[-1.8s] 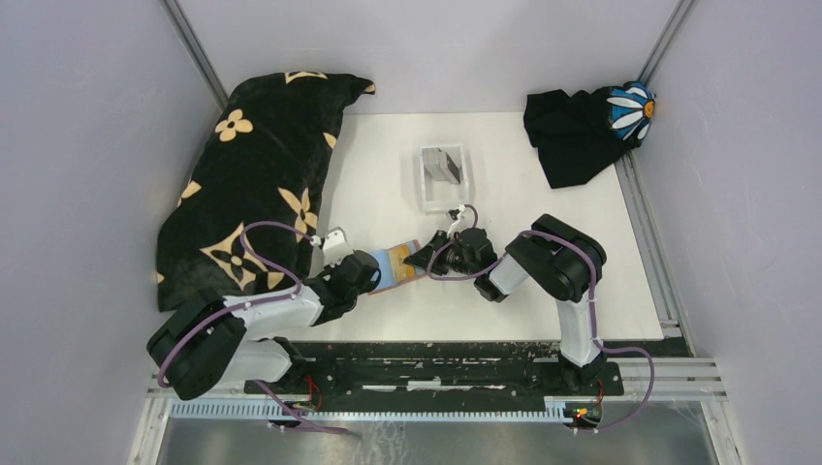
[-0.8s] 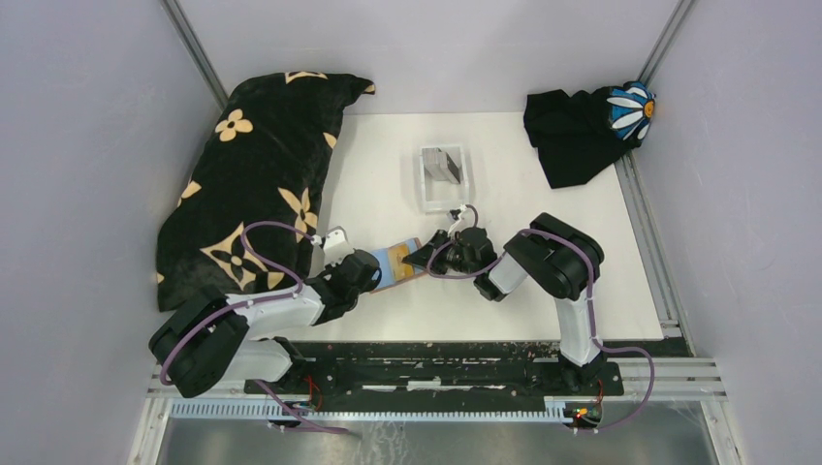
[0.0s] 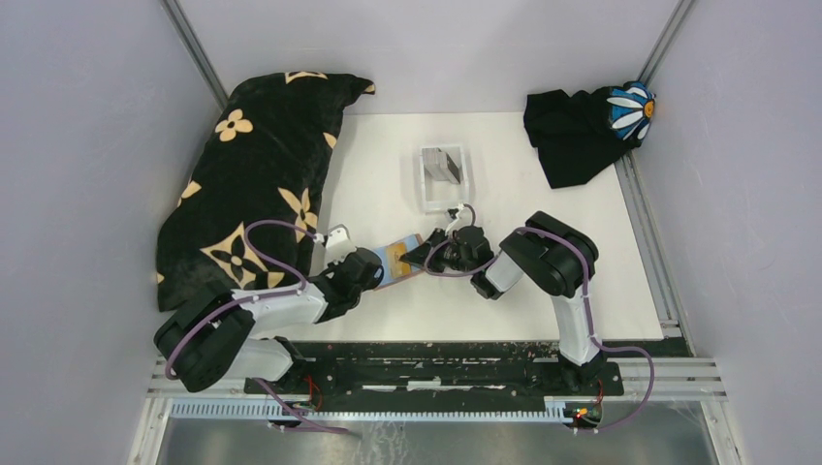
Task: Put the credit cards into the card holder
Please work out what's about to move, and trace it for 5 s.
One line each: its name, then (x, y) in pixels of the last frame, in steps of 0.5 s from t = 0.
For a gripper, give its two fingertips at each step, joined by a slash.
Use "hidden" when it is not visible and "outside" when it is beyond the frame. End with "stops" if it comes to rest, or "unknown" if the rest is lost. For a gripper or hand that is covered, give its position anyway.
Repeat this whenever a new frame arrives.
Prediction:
robot's right gripper: (401, 259)/(401, 259) (397, 259)/(397, 259) (395, 260)/(403, 261) (411, 259)/(423, 257) (406, 201)/(420, 198) (429, 162)/(449, 159) (440, 154)/(459, 153) (438, 167)/(454, 168) (438, 164)/(454, 166) stops

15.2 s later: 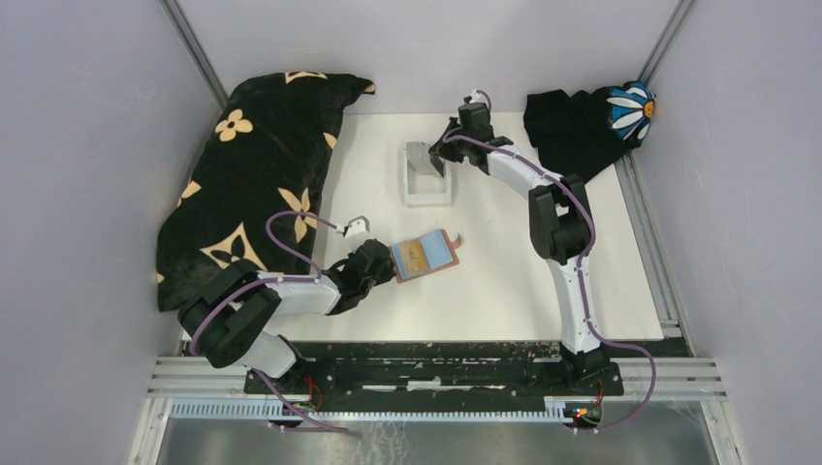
robot's right gripper: (431, 151)/(431, 151) (433, 163)/(435, 163) (430, 169)/(443, 173) (435, 166)/(441, 168) (435, 162)/(439, 164) (432, 161)/(438, 163) (428, 159)/(434, 161) (423, 158)/(433, 161) (414, 174)/(427, 175) (424, 172)/(437, 171) (420, 171)/(433, 170)

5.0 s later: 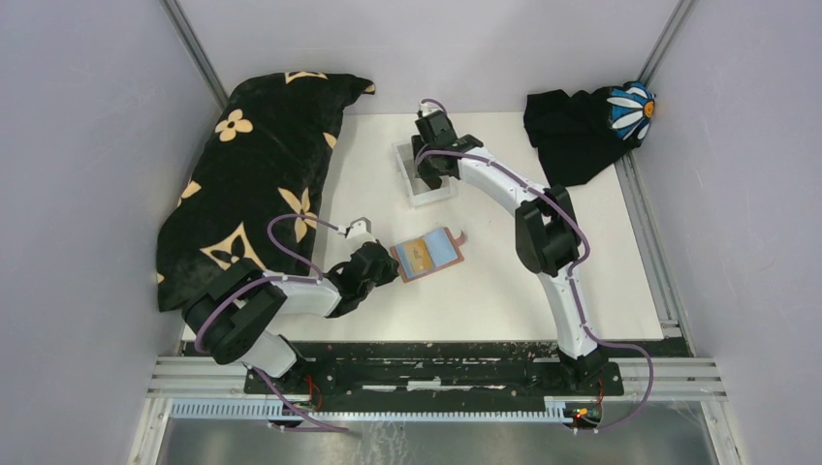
black credit card: (432, 176) (432, 176) (433, 176) (433, 176) (433, 174) (433, 173) (435, 170) (439, 176) (435, 222) (426, 252) (426, 264)
robot's left gripper: (395, 263)/(396, 263) (396, 263)/(396, 263) (397, 262)/(397, 262) (398, 261)/(398, 261) (398, 261)/(398, 261) (398, 261)/(398, 261) (393, 264)/(395, 263) (373, 264)/(394, 258) (387, 243)/(408, 247) (409, 258)/(427, 268) (419, 265)/(432, 276)
robot's right gripper: (419, 171)/(432, 170) (418, 174)/(431, 172) (423, 174)/(433, 172) (426, 178)/(434, 177) (429, 177)/(435, 176) (435, 173)/(435, 173) (439, 170)/(439, 170) (444, 169)/(444, 169) (439, 225)/(439, 225) (433, 247)/(433, 247) (432, 263)/(432, 263)

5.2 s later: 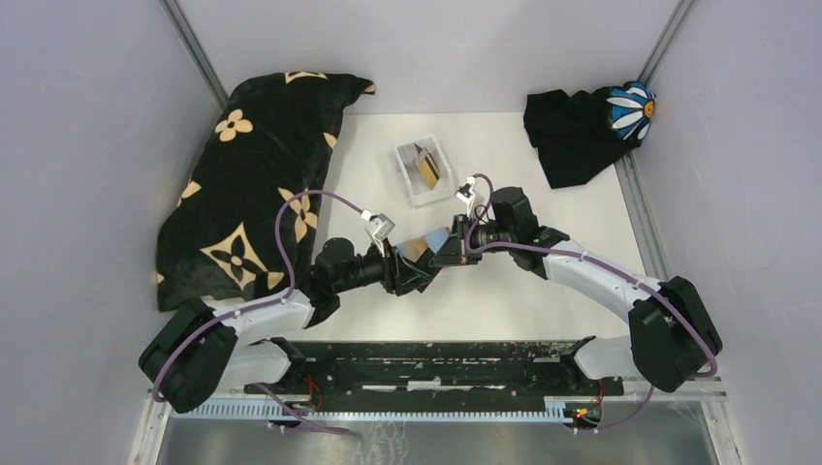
black credit card: (426, 270) (425, 270) (417, 263) (417, 256) stops
robot's left gripper: (423, 269)/(431, 277) (425, 267)/(425, 267) (416, 261)/(416, 261) (415, 255)/(415, 255) (419, 249)/(419, 249) stops
robot's right gripper: (430, 263)/(430, 263) (431, 261)/(431, 261) (432, 255)/(441, 256) (444, 240)/(446, 240) (452, 236)/(452, 236) stops

